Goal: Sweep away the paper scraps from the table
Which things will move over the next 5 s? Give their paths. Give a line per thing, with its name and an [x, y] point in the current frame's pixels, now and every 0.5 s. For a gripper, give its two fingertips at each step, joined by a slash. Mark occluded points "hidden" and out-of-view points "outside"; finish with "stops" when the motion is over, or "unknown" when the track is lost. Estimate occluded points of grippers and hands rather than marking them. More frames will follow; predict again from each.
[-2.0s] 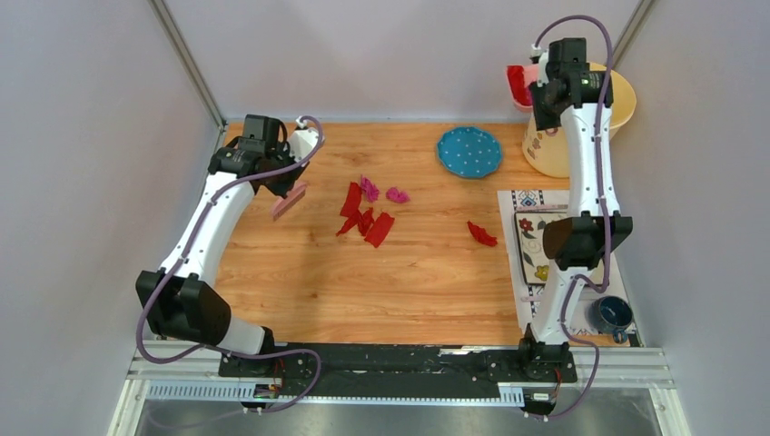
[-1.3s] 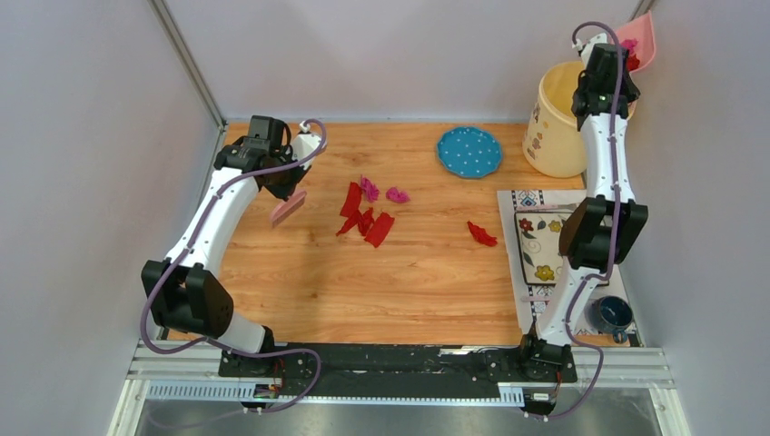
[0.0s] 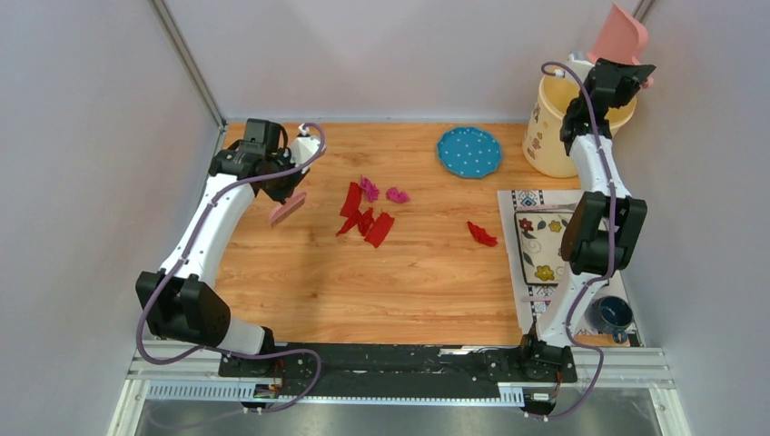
pink dustpan: [620, 42] [596, 8] [414, 157] [427, 264] [420, 283] [397, 266] [391, 259] [390, 250] [405, 188] [468, 107] [574, 59]
pink hand brush: [286, 205] [299, 200] [312, 199] [325, 203] [327, 202] [355, 216] [370, 228] [360, 202] [307, 180] [306, 194] [306, 199]
long red paper scrap: [351, 199] [351, 199] [351, 199] [351, 199] [351, 199] [362, 232] [374, 254] [373, 244] [381, 225] stops
thin red paper scrap: [349, 223] [349, 223] [349, 223] [349, 223] [349, 223] [355, 243] [384, 258] [383, 248] [392, 178] [444, 98] hidden
small red paper scrap: [366, 222] [366, 222] [366, 222] [366, 222] [366, 222] [373, 241] [388, 262] [387, 253] [402, 191] [450, 114] hidden
wide red paper scrap: [379, 229] [379, 229] [379, 229] [379, 229] [379, 229] [386, 247] [394, 260] [396, 253] [413, 194] [472, 112] [588, 67]
robot's left gripper: [290, 193]/[290, 193] [299, 188]/[299, 188] [308, 185]/[308, 185] [322, 191]/[322, 191] [328, 192]/[328, 192] [361, 208]/[361, 208] [374, 213]/[374, 213] [358, 182]/[358, 182] [300, 170]/[300, 170] [300, 181]/[300, 181] [301, 185]/[301, 185]
robot's right gripper: [648, 78]/[653, 70] [603, 46]/[617, 43] [433, 209]/[440, 204] [455, 291]/[462, 286] [449, 305]/[455, 299] [426, 287]/[432, 281] [420, 281]/[426, 276] [420, 281]/[425, 275] [437, 217]/[443, 212] [489, 139]/[498, 136] [599, 103]/[609, 101]

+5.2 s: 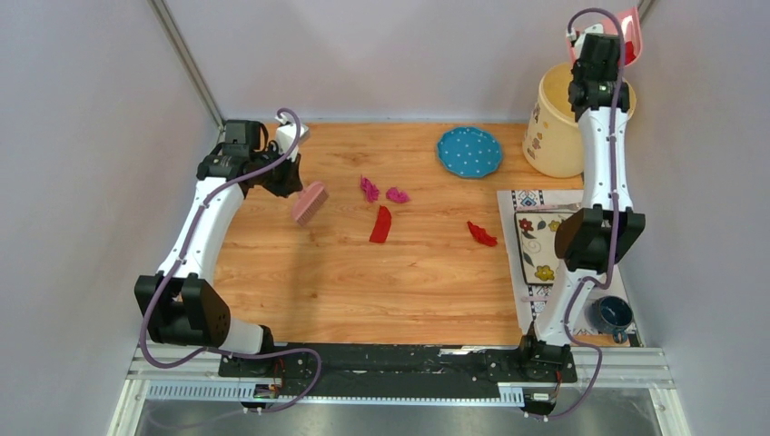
pink dustpan: [611, 42] [610, 54] [617, 55] [650, 29] [543, 65] [409, 144] [404, 249] [402, 253] [397, 250] [392, 244] [392, 223]
pink hand brush: [307, 200] [307, 203] [307, 207] [307, 210] [311, 205] [320, 193] [341, 165] [357, 182] [367, 203] [364, 213] [331, 196]
long red paper scrap: [381, 225] [381, 225] [381, 225] [381, 225] [381, 225] [381, 225] [381, 225] [382, 231] [388, 239] [396, 245] [399, 227]
wide red paper scrap: [628, 52] [606, 67] [552, 94] hidden hidden hidden hidden hidden hidden hidden hidden
magenta paper scrap: [369, 189] [369, 189] [369, 189] [369, 189] [369, 189] [369, 189] [369, 189] [373, 205] [379, 226] [385, 242] [389, 221]
robot's left gripper: [301, 186]/[301, 186] [301, 189]/[301, 189] [302, 192]/[302, 192] [302, 194]/[302, 194] [303, 191]/[303, 191] [313, 184]/[313, 184] [342, 155]/[342, 155] [361, 167]/[361, 167] [367, 195]/[367, 195] [367, 200]/[367, 200] [343, 176]/[343, 176]
robot's right gripper: [612, 97]/[621, 93] [629, 103]/[635, 96] [649, 93]/[654, 85] [676, 74]/[683, 68] [577, 75]/[588, 70] [429, 204]/[435, 198] [436, 273]/[441, 268] [441, 285]/[446, 280] [426, 267]/[431, 262] [422, 265]/[427, 260] [425, 262]/[429, 256]

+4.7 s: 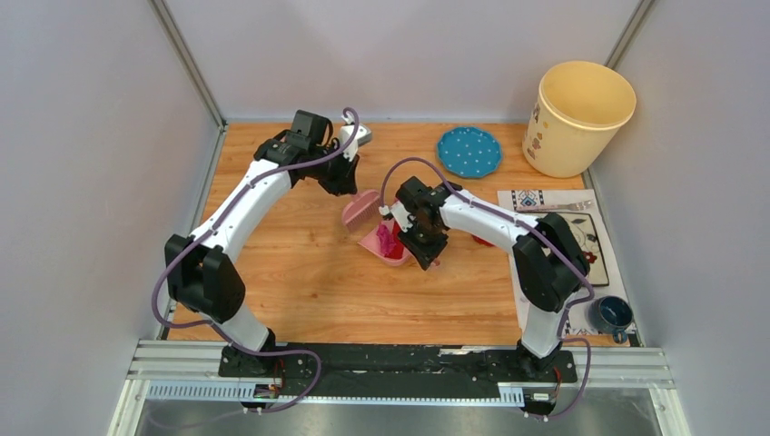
pink dustpan: [392, 245] [391, 209] [463, 122] [583, 61] [613, 54] [617, 54] [642, 18] [600, 65] [590, 87] [583, 85] [571, 82]
pink hand brush: [359, 206] [312, 190] [302, 205] [304, 214] [308, 214] [310, 213] [331, 196] [461, 192] [483, 218] [447, 192] [462, 181]
long red paper scrap: [396, 245] [401, 215] [465, 129] [597, 73] [596, 87] hidden hidden hidden hidden hidden hidden
magenta paper scrap: [385, 240] [392, 208] [463, 119] hidden hidden hidden hidden hidden hidden hidden hidden
twisted red paper scrap: [482, 234] [482, 234] [482, 234] [482, 234] [482, 234] [482, 234] [482, 234] [484, 235] [502, 248] [463, 217] [446, 209]
robot's left gripper: [357, 191]/[357, 191] [317, 170]/[317, 170] [299, 193]/[299, 193] [301, 198]/[301, 198] [306, 197]/[306, 197] [307, 197]/[307, 197] [329, 175]/[329, 175] [459, 177]/[459, 177] [475, 200]/[475, 200] [443, 176]/[443, 176] [450, 156]/[450, 156]
robot's right gripper: [425, 267]/[430, 262] [426, 247]/[431, 241] [483, 153]/[490, 150] [600, 110]/[610, 107] [633, 95]/[638, 88] [653, 85]/[656, 78] [655, 64]/[666, 60] [599, 132]/[610, 130] [588, 143]/[599, 141] [586, 143]/[597, 140] [579, 142]/[590, 140]

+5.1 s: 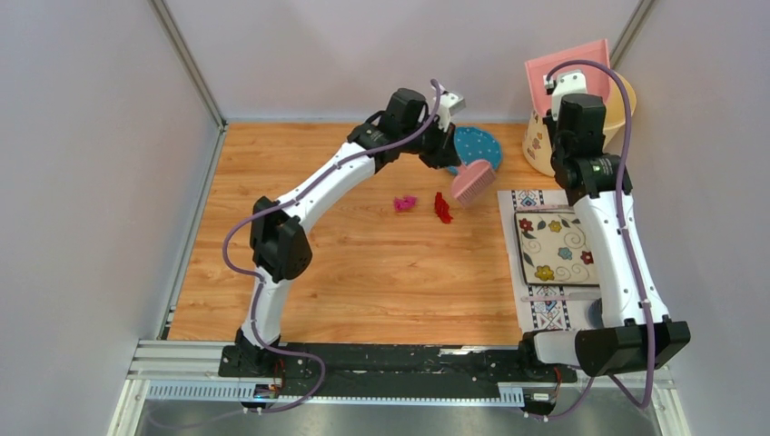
pink dustpan: [568, 82] [523, 106] [459, 150] [442, 206] [425, 232] [415, 230] [414, 225] [414, 214] [411, 177] [463, 119] [574, 78]
pink hand brush: [469, 178] [445, 198] [393, 198] [390, 169] [376, 175] [397, 199] [396, 195] [382, 175] [358, 160] [328, 187] [328, 194]
magenta paper scrap: [404, 204] [404, 204] hidden [381, 202] [388, 209] [405, 228] [405, 225] [399, 207] [405, 178] [461, 121] [566, 73]
twisted red paper scrap: [443, 207] [435, 205] [407, 193] [402, 196] [402, 196] hidden [416, 217] [417, 208] [420, 179] [473, 125] [573, 85]
robot's left gripper: [461, 163]/[461, 163] [438, 181]/[438, 181] [383, 181]/[383, 181] [381, 155]/[381, 155] [363, 160]/[363, 160] [395, 179]/[395, 179] [392, 177]/[392, 177] [375, 159]/[375, 159] [354, 140]/[354, 140] [318, 173]/[318, 173] [316, 178]/[316, 178]
robot's right gripper: [572, 139]/[583, 137] [536, 153]/[546, 150] [483, 191]/[491, 187] [466, 243]/[473, 240] [452, 270]/[458, 266] [444, 254]/[450, 249] [442, 247]/[448, 243] [445, 239]/[450, 234] [441, 222]/[447, 217] [486, 156]/[493, 152] [593, 123]/[603, 121]

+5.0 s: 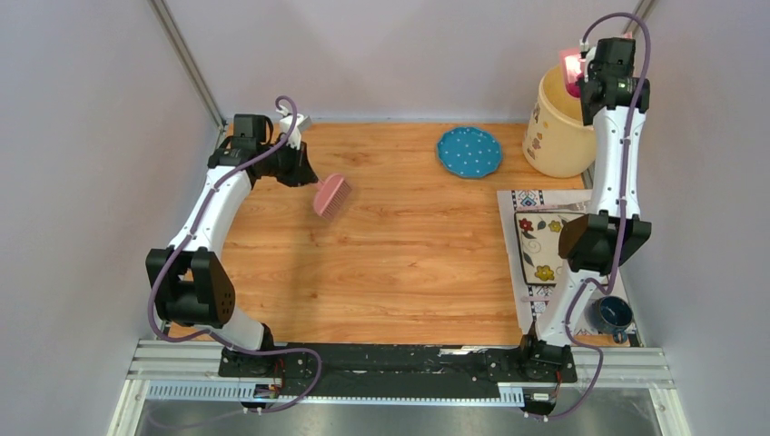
pink dustpan: [582, 75] [628, 43] [621, 43] [608, 35] [482, 37] [413, 205] [414, 221] stops
pink hand brush: [328, 194] [329, 199] [330, 202] [332, 204] [330, 195] [321, 184] [322, 183] [332, 183] [413, 199] stops
twisted red paper scrap: [581, 82] [637, 58] [628, 59] hidden hidden hidden hidden hidden hidden hidden hidden
robot's left gripper: [317, 178]/[317, 178] [317, 186]/[317, 186] [318, 187]/[318, 187] [319, 188]/[319, 188] [316, 180]/[316, 180] [308, 171]/[308, 171] [308, 172]/[308, 172] [321, 166]/[321, 166] [409, 181]/[409, 181] [428, 183]/[429, 213] [438, 165]/[451, 197]
robot's right gripper: [598, 121]/[608, 119] [649, 88]/[657, 83] [651, 85]/[655, 78] [655, 73]/[661, 66] [499, 80]/[510, 75] [440, 241]/[447, 238] [432, 257]/[439, 255] [421, 238]/[450, 227] [480, 214]/[514, 214] stops

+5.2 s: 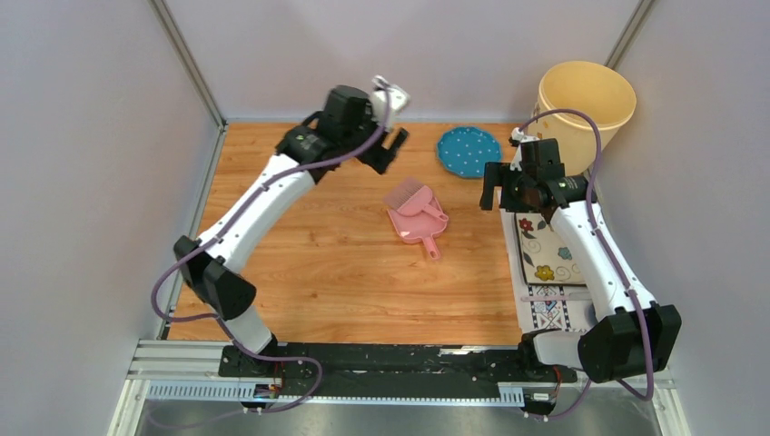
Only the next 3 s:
robot's left gripper: [371, 137]/[396, 157] [272, 215]/[300, 217] [264, 244]/[291, 244] [267, 246]/[294, 247] [268, 229]/[295, 232] [270, 219]/[297, 224] [275, 220]/[295, 223]
robot's right gripper: [482, 203]/[516, 205] [478, 200]/[511, 204] [502, 211]/[535, 220] [505, 213]/[538, 222] stops

